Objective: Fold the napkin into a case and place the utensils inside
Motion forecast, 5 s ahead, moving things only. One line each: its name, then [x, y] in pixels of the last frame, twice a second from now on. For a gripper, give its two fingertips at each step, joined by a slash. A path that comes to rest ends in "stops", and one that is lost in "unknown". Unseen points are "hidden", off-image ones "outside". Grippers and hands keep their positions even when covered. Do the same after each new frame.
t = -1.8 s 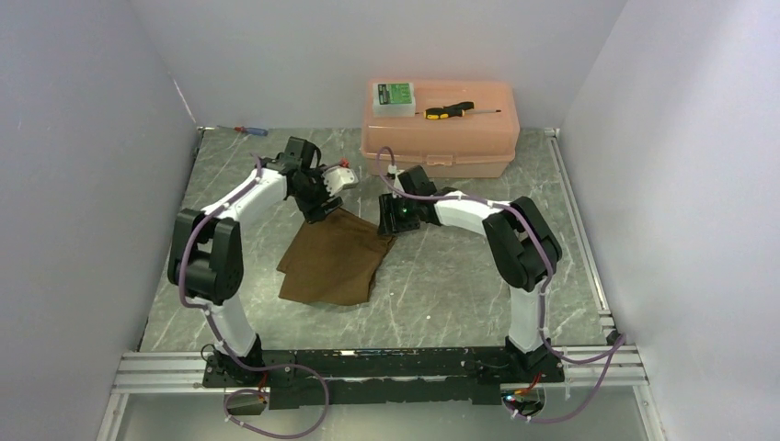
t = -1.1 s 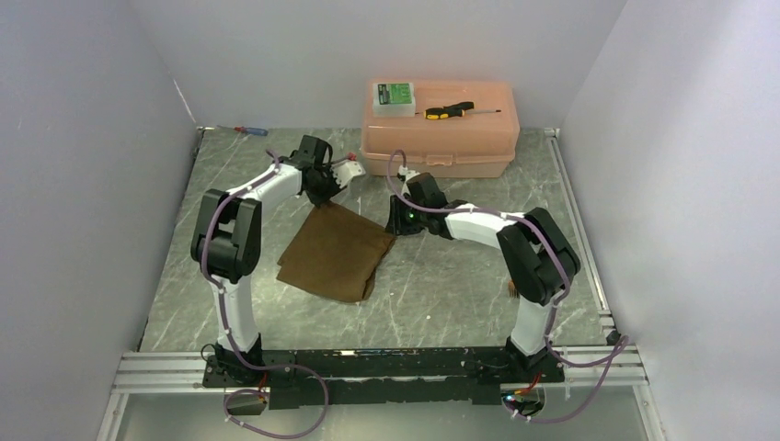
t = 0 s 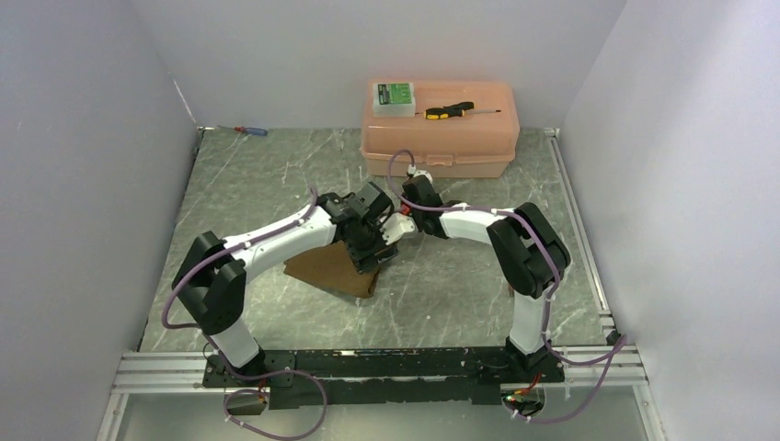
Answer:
robot's left gripper: [362, 250]/[371, 271] [367, 270]/[374, 290] [357, 277]/[359, 282] [358, 278]/[358, 278] [364, 266]/[372, 295] [313, 231]/[328, 248] [318, 219]/[329, 229] [317, 215]/[327, 224] [318, 215]/[328, 225] [317, 207]/[328, 215] [316, 196]/[328, 204]
robot's right gripper: [401, 225]/[401, 225] [401, 225]/[401, 225] [401, 225]/[401, 225] [401, 225]/[401, 225] [403, 227]/[407, 227] [395, 221]/[396, 221] [365, 271]/[365, 271] [377, 274]/[378, 274] [365, 286]/[366, 286] [367, 290]/[371, 289] [384, 241]/[389, 241]

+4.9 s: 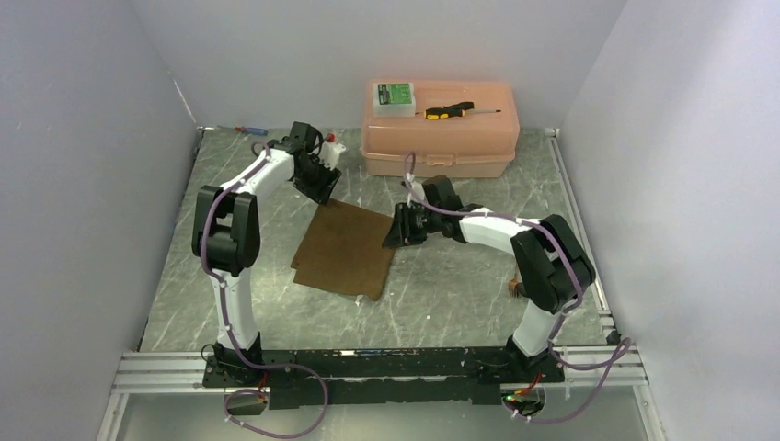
brown cloth napkin: [345, 249] [345, 249] [346, 247] [346, 247] [346, 247] [346, 245] [347, 238] [349, 233] stops
robot's left gripper: [316, 196]/[327, 204] [321, 194]/[332, 201] [308, 183]/[328, 193] [312, 175]/[331, 185] [350, 200]/[364, 210] [349, 207]/[362, 216] [348, 206]/[360, 216] [348, 206]/[359, 216] [347, 204]/[358, 213] [324, 183]/[341, 195] [309, 206]/[323, 216]
robot's right gripper: [382, 246]/[388, 246] [391, 235]/[393, 236] [372, 251]/[381, 245] [383, 296]/[390, 271] [375, 300]/[376, 275] [372, 282]/[372, 278] [374, 261]/[374, 261] [381, 249]/[381, 248] [386, 249]/[386, 249] [382, 258]/[392, 247] [386, 235]/[400, 225]

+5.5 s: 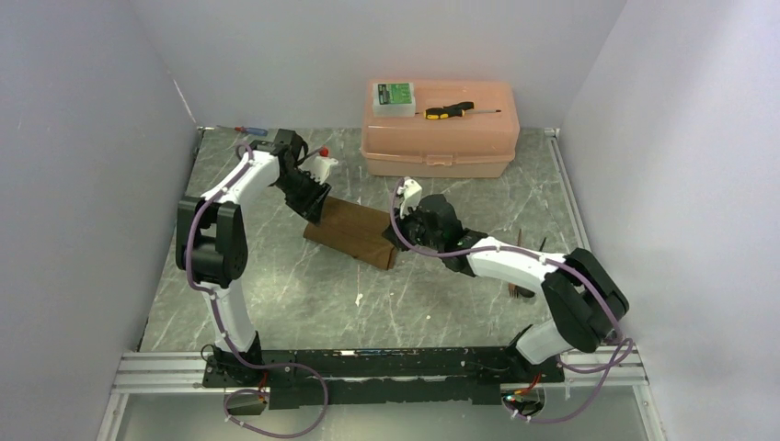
brown cloth napkin: [353, 231] [353, 231] [353, 231] [353, 231] [354, 232] [355, 233] [357, 234] [362, 234] [366, 233] [373, 239] [373, 239]
robot's left gripper: [313, 219]/[320, 224] [317, 221]/[317, 221] [314, 218]/[320, 223] [314, 224]/[318, 227] [317, 226]/[320, 227] [316, 208]/[328, 215] [325, 241]/[334, 249] [312, 248]/[321, 255] [317, 221]/[326, 227] [349, 211]/[359, 219] [324, 184]/[344, 200]
robot's right gripper: [383, 233]/[385, 232] [384, 251]/[384, 251] [393, 251]/[393, 251] [396, 253]/[397, 253] [395, 245]/[395, 245] [381, 213]/[381, 213] [393, 216]/[394, 216] [388, 211]/[395, 209] [402, 233]/[408, 232] [407, 261]/[413, 259] [406, 241]/[411, 240]

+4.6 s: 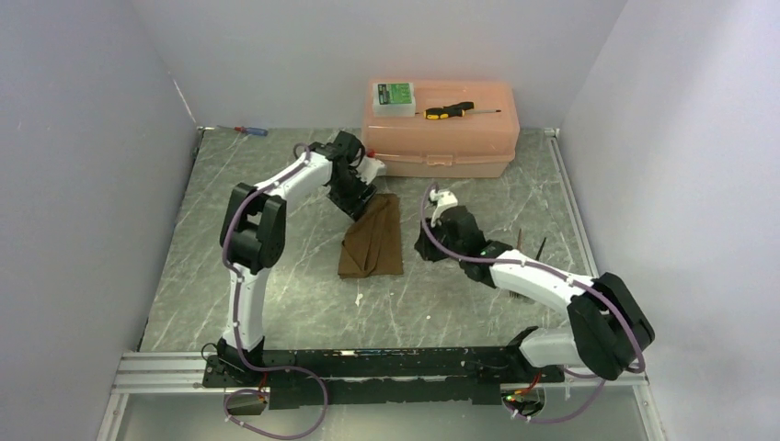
brown cloth napkin: [373, 239] [373, 239] [373, 239] [373, 239] [373, 239] [372, 238] [373, 236] [373, 237] [372, 239] [372, 246] [372, 257]
robot's left gripper: [346, 210]/[358, 220] [325, 197]/[343, 212] [350, 237]/[365, 249] [359, 259]/[370, 276] [360, 264]/[367, 277] [361, 271]/[362, 273] [362, 275]/[363, 276] [357, 276]/[356, 278] [349, 273]/[348, 284] [362, 254]/[364, 273] [343, 247]/[349, 261]
robot's right gripper: [415, 246]/[421, 245] [404, 244]/[409, 243] [404, 241]/[407, 241] [399, 245]/[401, 245] [396, 235]/[397, 235] [387, 213]/[388, 213] [403, 221]/[403, 221] [416, 228]/[422, 229] [386, 201]/[399, 200] [400, 210]/[408, 209] [420, 245]/[423, 245]

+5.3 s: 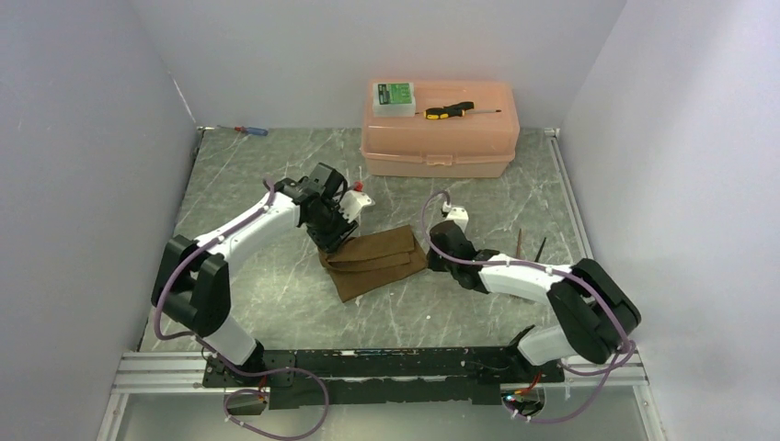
robot's left gripper: [329, 243]/[336, 252] [331, 246]/[336, 252] [333, 256]/[333, 256] [336, 257]/[336, 257] [335, 266]/[335, 266] [335, 268]/[335, 268] [334, 267]/[334, 267] [333, 265]/[333, 265] [331, 260]/[334, 265] [335, 256]/[340, 266] [329, 249]/[331, 252]
robot's right gripper: [428, 255]/[434, 255] [414, 252]/[416, 253] [402, 247]/[404, 247] [404, 264]/[405, 264] [407, 263]/[407, 263] [397, 223]/[402, 224] [372, 218]/[378, 219] [373, 232]/[380, 234] [384, 232]/[390, 234] [379, 234]/[382, 234] [369, 245]/[370, 245]

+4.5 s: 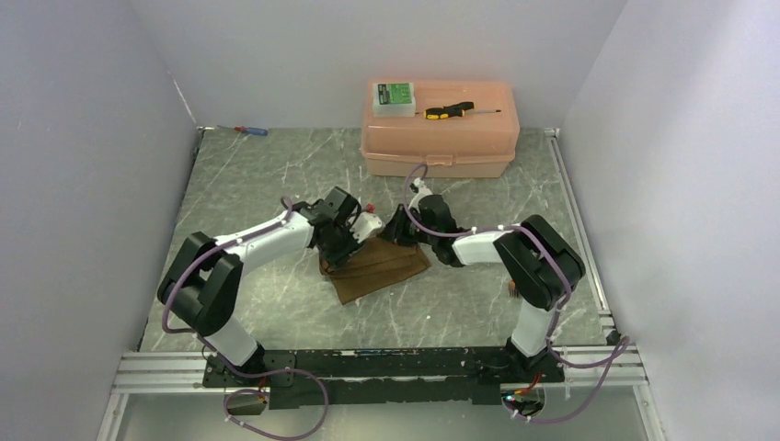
robot's left gripper: [336, 255]/[341, 264] [328, 252]/[329, 254] [324, 267]/[324, 267] [324, 270]/[324, 270] [322, 249]/[326, 254] [321, 237]/[325, 241] [332, 234]/[335, 236] [333, 239]/[336, 241] [340, 245]/[342, 247] [338, 232]/[339, 234] [337, 227]/[339, 229]
robot's right gripper: [377, 234]/[380, 235] [369, 246]/[370, 246] [359, 236]/[359, 236] [343, 235]/[343, 235] [342, 231]/[350, 233] [368, 270]/[379, 256] [352, 300]/[356, 278] [348, 302]/[349, 284] [347, 302]/[347, 288] [330, 293]/[332, 278] [334, 294]/[336, 284]

